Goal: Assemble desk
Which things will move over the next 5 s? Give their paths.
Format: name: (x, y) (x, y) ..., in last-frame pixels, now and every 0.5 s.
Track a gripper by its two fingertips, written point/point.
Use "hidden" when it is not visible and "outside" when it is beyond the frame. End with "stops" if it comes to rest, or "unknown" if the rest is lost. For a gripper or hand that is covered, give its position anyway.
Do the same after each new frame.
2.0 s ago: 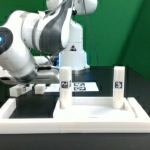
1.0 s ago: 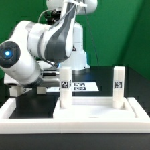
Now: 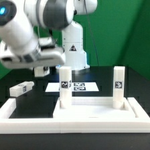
white desk leg: (42, 70) (38, 64) (35, 57) (47, 54) (69, 54) (72, 57) (119, 74) (122, 78) (124, 83) (127, 88) (128, 91)
robot gripper: (34, 69)/(45, 69) (30, 61)/(42, 60) (26, 51)/(40, 50) (38, 44)/(53, 43) (61, 40)/(76, 39) (64, 44)/(79, 43) (110, 60)/(127, 58) (113, 65)/(129, 63) (116, 69)/(132, 69) (119, 74)/(135, 74) (120, 78)/(136, 78)

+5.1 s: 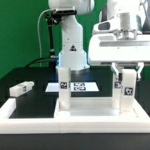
white desk leg: (128, 91) (128, 92) (128, 92) (128, 92) (129, 92) (129, 92) (128, 92) (127, 92) (129, 92) (132, 93) (132, 93)
white desk tabletop: (94, 109) (94, 109) (94, 109) (94, 109) (94, 109) (94, 109) (94, 109) (94, 109) (95, 109) (97, 109) (97, 109)
robot gripper: (121, 78)/(136, 78) (116, 79)/(140, 79) (113, 79)/(144, 79) (108, 69)/(138, 68) (112, 75)/(144, 74) (113, 75)/(146, 75) (116, 75)/(137, 76) (119, 74)/(133, 77) (122, 74)/(132, 78) (126, 74)/(134, 79) (124, 74)/(148, 80)

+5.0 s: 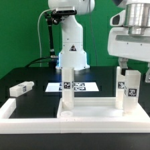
white desk leg: (132, 93) (132, 93) (132, 93) (131, 93) (128, 93) (128, 93) (133, 93) (134, 94) (134, 94) (131, 93) (130, 93)
robot gripper: (124, 74)/(148, 80) (120, 76)/(147, 79) (115, 77)/(146, 78) (115, 79)/(144, 80) (120, 79)/(134, 80) (122, 80)/(131, 82) (131, 79)/(136, 83) (126, 77)/(143, 82) (122, 76)/(149, 80) (123, 78)/(141, 80) (126, 78)/(138, 81)

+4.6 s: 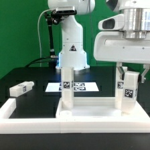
robot gripper: (123, 78)/(139, 80) (127, 78)/(137, 81) (130, 78)/(135, 82) (129, 79)/(141, 83) (122, 80)/(148, 82) (120, 82)/(143, 83) (120, 84)/(135, 84) (121, 83)/(127, 86) (122, 84)/(129, 88) (121, 85)/(132, 89) (117, 85)/(139, 88)

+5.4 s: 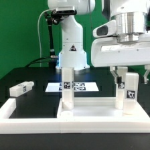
white desk leg: (131, 94) (128, 94) (128, 95) (128, 95) (128, 95) (127, 95) (126, 95) (124, 95) stops
white desk tabletop: (97, 109) (97, 109) (97, 109) (97, 109) (97, 109) (96, 109) (95, 109) (93, 109) stops
robot gripper: (119, 82)/(145, 82) (121, 81)/(136, 82) (127, 82)/(134, 85) (131, 82)/(140, 86) (133, 82)/(149, 84) (128, 83)/(149, 83) (121, 84)/(149, 83) (116, 84)/(148, 83) (107, 80)/(137, 78) (110, 82)/(139, 82) (115, 82)/(133, 82)

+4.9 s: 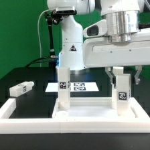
white desk leg: (123, 95) (125, 95) (130, 96) (128, 95) (129, 96) stops
white desk tabletop: (93, 109) (96, 109) (97, 109) stops
robot gripper: (114, 82)/(134, 82) (116, 82)/(131, 83) (128, 82)/(132, 85) (134, 81)/(134, 85) (128, 79)/(144, 82) (121, 81)/(146, 82) (120, 81)/(141, 82) (125, 80)/(133, 83) (129, 79)/(127, 83) (125, 78)/(136, 82) (121, 79)/(148, 81)

